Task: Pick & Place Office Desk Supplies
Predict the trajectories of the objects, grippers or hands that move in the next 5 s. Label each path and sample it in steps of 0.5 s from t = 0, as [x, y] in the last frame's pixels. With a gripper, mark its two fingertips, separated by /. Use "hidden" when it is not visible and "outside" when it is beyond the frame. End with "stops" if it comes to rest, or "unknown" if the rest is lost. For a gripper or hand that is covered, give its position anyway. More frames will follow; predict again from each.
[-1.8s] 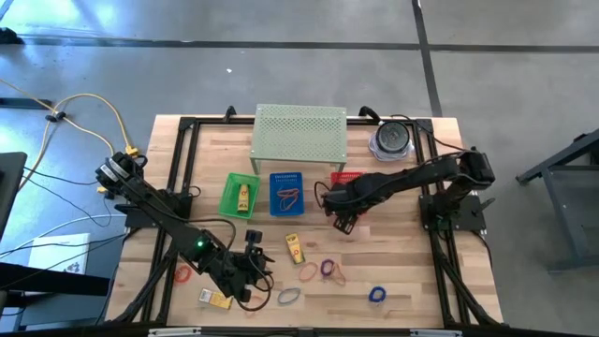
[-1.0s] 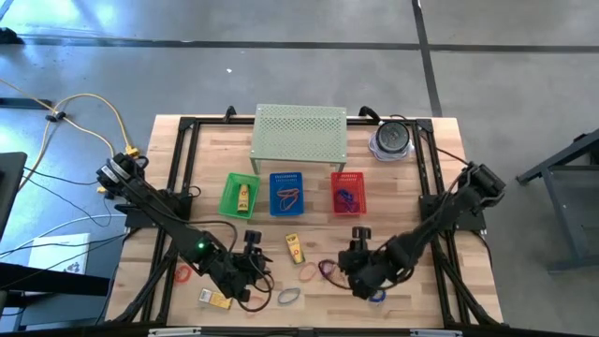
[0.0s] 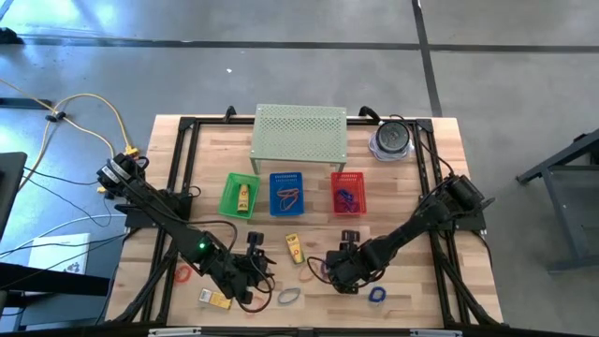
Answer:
robot's left gripper: [277, 264]/[275, 273] [277, 264]/[275, 273] [277, 264]/[275, 273] [276, 263]/[274, 273] [276, 263]/[274, 272] [276, 261]/[275, 270] [293, 259]/[293, 268] [306, 259]/[306, 268] [308, 269]/[307, 278] [305, 276]/[303, 285] [307, 268]/[306, 277]
robot's right gripper: [339, 266]/[340, 255] [336, 270]/[336, 259] [336, 272]/[336, 261] [333, 263]/[334, 258] [330, 260]/[330, 260] [315, 262]/[315, 262] [307, 262]/[307, 261] [307, 257]/[307, 257] [307, 252]/[307, 252] [308, 254]/[308, 254] [309, 257]/[309, 257]

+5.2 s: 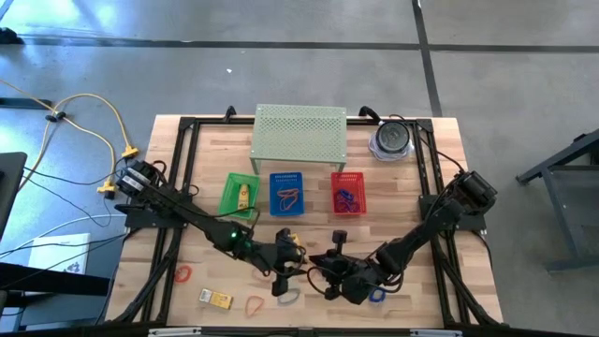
pink rubber band: [311, 267] [312, 266] [312, 266] [312, 266] [312, 266] [312, 266] [311, 266] [308, 267] [301, 255] [293, 205] [291, 197]
robot's left gripper: [307, 264]/[307, 273] [304, 259]/[305, 267] [309, 261]/[309, 270] [312, 267]/[310, 276] [312, 267]/[311, 276] [315, 267]/[314, 275] [315, 268]/[315, 273] [313, 272]/[313, 272] [306, 266]/[306, 266] [293, 208]/[293, 208] [293, 198]/[293, 198]
robot's right gripper: [309, 257]/[309, 257] [310, 256]/[310, 256] [310, 256]/[310, 256] [310, 256]/[310, 256] [309, 256]/[309, 256] [309, 256]/[309, 256] [309, 256]/[309, 256] [309, 261]/[309, 258] [310, 268]/[312, 252] stops

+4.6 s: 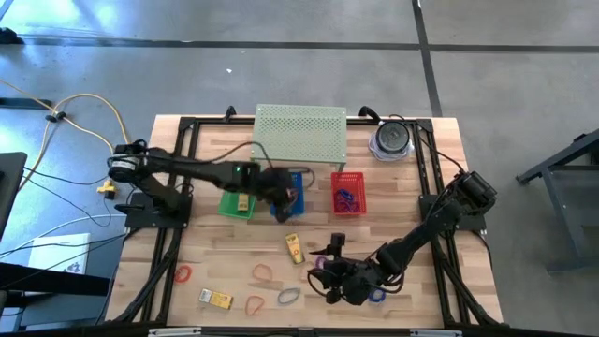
robot's left gripper: [292, 200]/[292, 200] [292, 199]/[292, 199] [286, 197]/[289, 202] [277, 212]/[277, 220] [221, 257]/[220, 266] [199, 272]/[198, 282] [199, 257]/[198, 267] [208, 242]/[208, 252] [189, 258]/[188, 267] stops
robot's right gripper: [308, 268]/[309, 252] [311, 272]/[312, 256] [309, 271]/[310, 255] [310, 271]/[312, 255] [312, 280]/[313, 264] stops

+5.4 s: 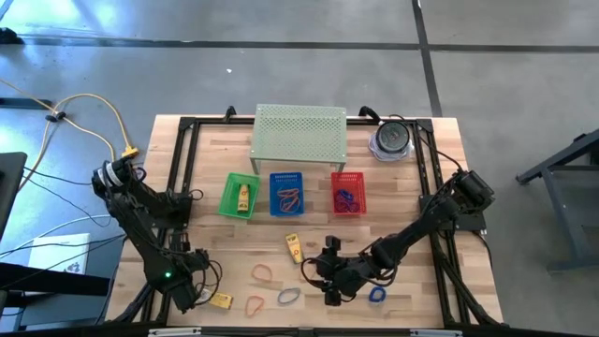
red-orange hair tie: hidden hidden hidden hidden hidden hidden hidden hidden [290, 256] [303, 258] [303, 259]
robot's left gripper: [185, 253]/[186, 270] [187, 253]/[185, 270] [186, 254]/[184, 270] [186, 257]/[184, 273] [184, 263]/[183, 270] [189, 268]/[189, 268] [213, 258]/[213, 258] [247, 244]/[247, 244] [287, 251]/[287, 251] [298, 253]/[298, 253] [297, 256]/[297, 257]
robot's right gripper: [308, 280]/[309, 264] [308, 280]/[309, 264] [308, 280]/[309, 264] [308, 280]/[309, 264] [308, 280]/[309, 264] [308, 279]/[309, 263] [307, 279]/[308, 263] [307, 278]/[308, 263] [297, 263]/[302, 247] [297, 262]/[301, 249] [300, 258]/[300, 257]

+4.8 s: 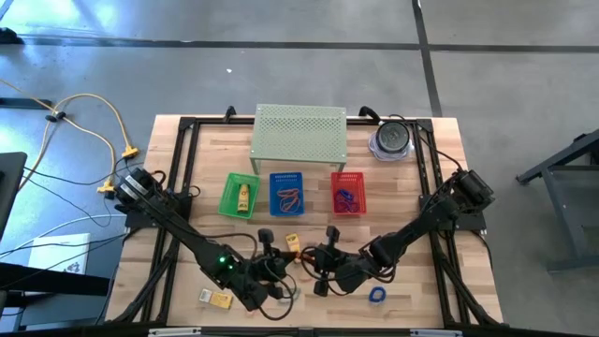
red-orange hair tie: [303, 258] [302, 260] [309, 262] hidden hidden hidden hidden hidden hidden [350, 196] [350, 196]
robot's left gripper: [297, 254]/[297, 254] [297, 257]/[298, 264] [299, 255]/[299, 268] [297, 254]/[298, 268] [294, 264]/[294, 278] [289, 270]/[288, 283] stops
robot's right gripper: [300, 256]/[300, 255] [300, 258]/[300, 257] [307, 260]/[307, 260] [336, 227]/[336, 226] [349, 192]/[350, 192] [349, 189]/[352, 187] [337, 193]/[344, 186] [348, 233]/[352, 223] [369, 272]/[374, 262] [379, 290]/[386, 281] [377, 294]/[383, 286]

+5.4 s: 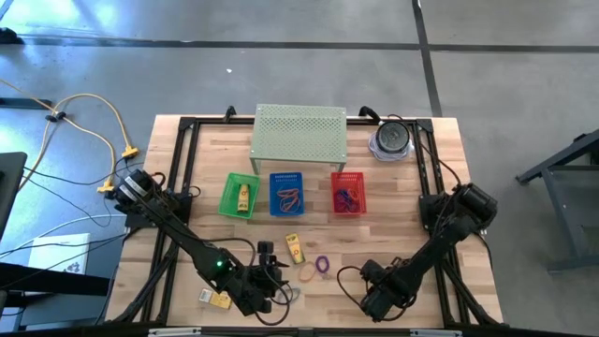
blue hair tie: hidden hidden hidden [346, 228] hidden hidden hidden hidden [343, 195] stops
robot's left gripper: [289, 267]/[289, 280] [291, 265]/[291, 279] [293, 264]/[292, 277] [293, 264]/[293, 278] [288, 268]/[288, 282] [287, 268]/[287, 282] [288, 268]/[288, 282] [288, 266]/[286, 279] [251, 265]/[248, 278] [228, 278]/[223, 304] [226, 286]/[217, 312]
robot's right gripper: [378, 292]/[385, 284] [381, 287]/[381, 286] [366, 274]/[366, 274] [349, 221]/[349, 221] [349, 191]/[349, 191] [346, 189]/[349, 187] [346, 190]/[355, 181] [349, 206]/[357, 196] [350, 241]/[357, 228] stops

